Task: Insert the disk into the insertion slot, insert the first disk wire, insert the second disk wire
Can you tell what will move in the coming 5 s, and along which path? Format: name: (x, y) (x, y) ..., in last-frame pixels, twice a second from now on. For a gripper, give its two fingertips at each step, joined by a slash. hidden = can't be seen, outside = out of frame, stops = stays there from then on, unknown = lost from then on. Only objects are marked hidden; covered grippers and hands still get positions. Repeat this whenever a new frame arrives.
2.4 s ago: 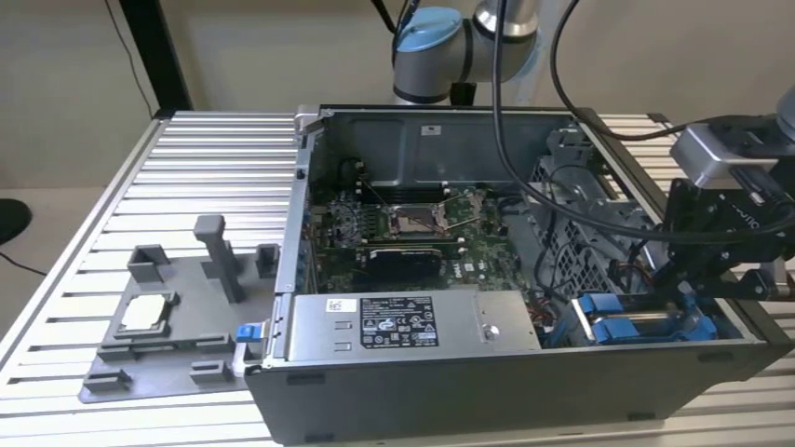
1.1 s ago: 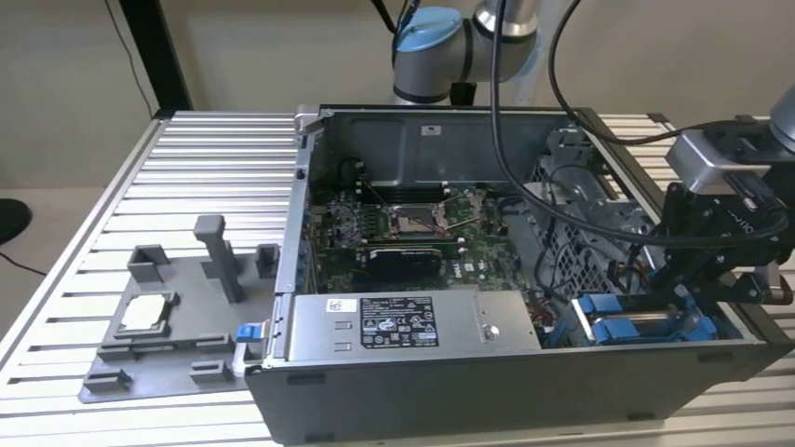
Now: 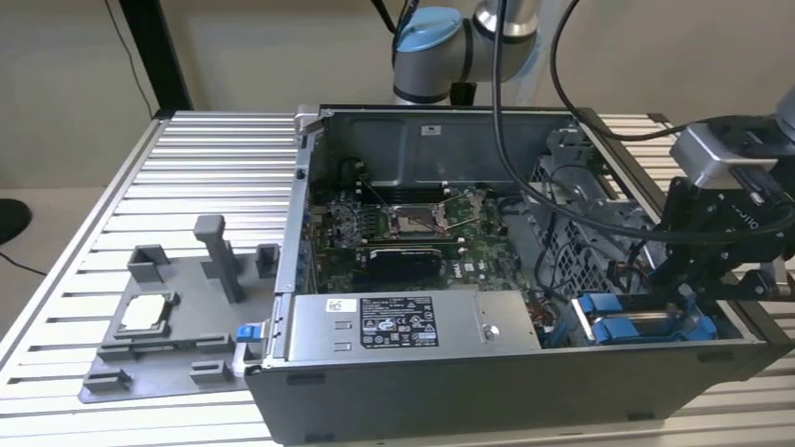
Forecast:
gripper: (662, 291)/(662, 291) (674, 277)/(674, 277) (690, 270)/(690, 270) (703, 268)/(703, 268) (697, 266)/(697, 266) (692, 264)/(692, 264) (687, 260)/(687, 260) (687, 260)/(687, 260) (676, 218)/(726, 292) (677, 222)/(726, 296) (672, 223)/(720, 296)

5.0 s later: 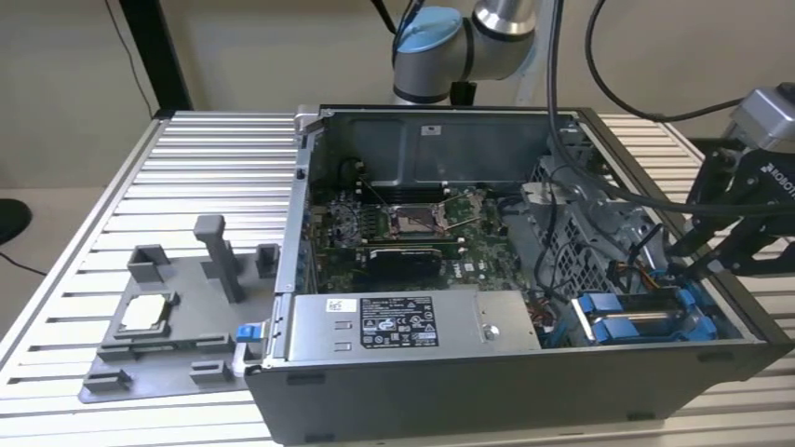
black disk data cable: (648, 237) (648, 237) (648, 237) (648, 237) (648, 236) (643, 233) (632, 230) (625, 228) (622, 228) (626, 230) (630, 232)
gripper: (672, 223)/(720, 296) (670, 224)/(717, 297) (670, 224)/(717, 297) (681, 265)/(681, 265) (681, 265)/(681, 265) (680, 263)/(680, 263) (664, 261)/(664, 261) (650, 259)/(650, 259) (644, 261)/(644, 261) (653, 262)/(653, 262) (654, 270)/(654, 270)

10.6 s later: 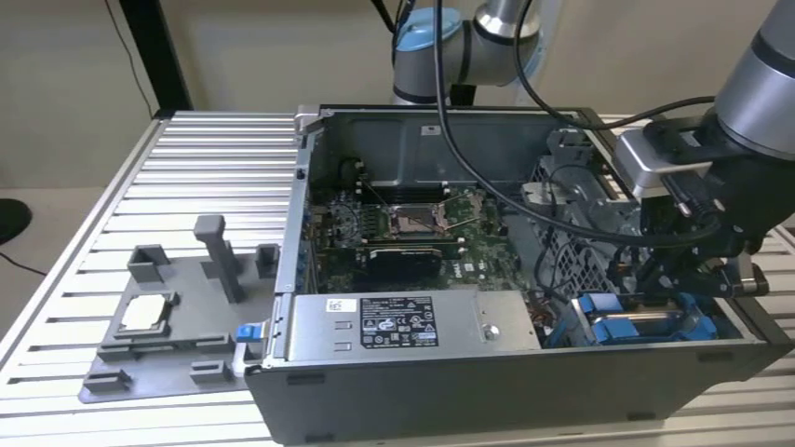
gripper: (650, 284)/(650, 284) (650, 285)/(650, 285) (649, 286)/(649, 286) (649, 287)/(649, 287) (648, 288)/(648, 288) (647, 289)/(647, 289) (646, 291)/(646, 291) (644, 293)/(644, 293) (644, 293)/(644, 293) (629, 249)/(674, 326) (635, 239)/(683, 317)

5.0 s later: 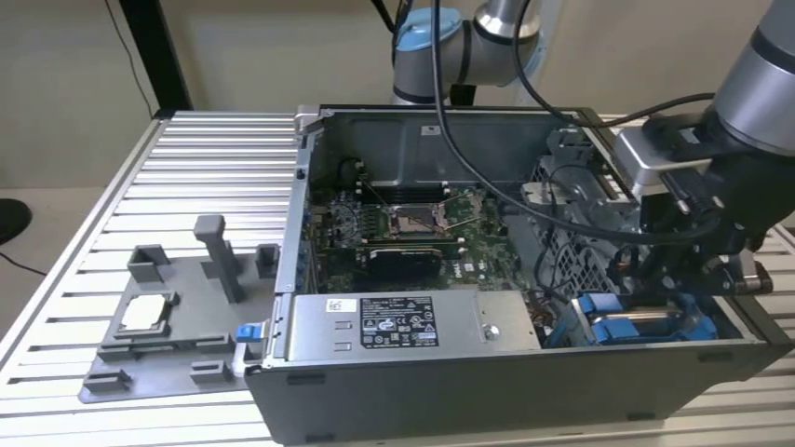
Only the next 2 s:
gripper: (635, 239)/(683, 317) (642, 228)/(693, 307) (649, 218)/(701, 297) stops

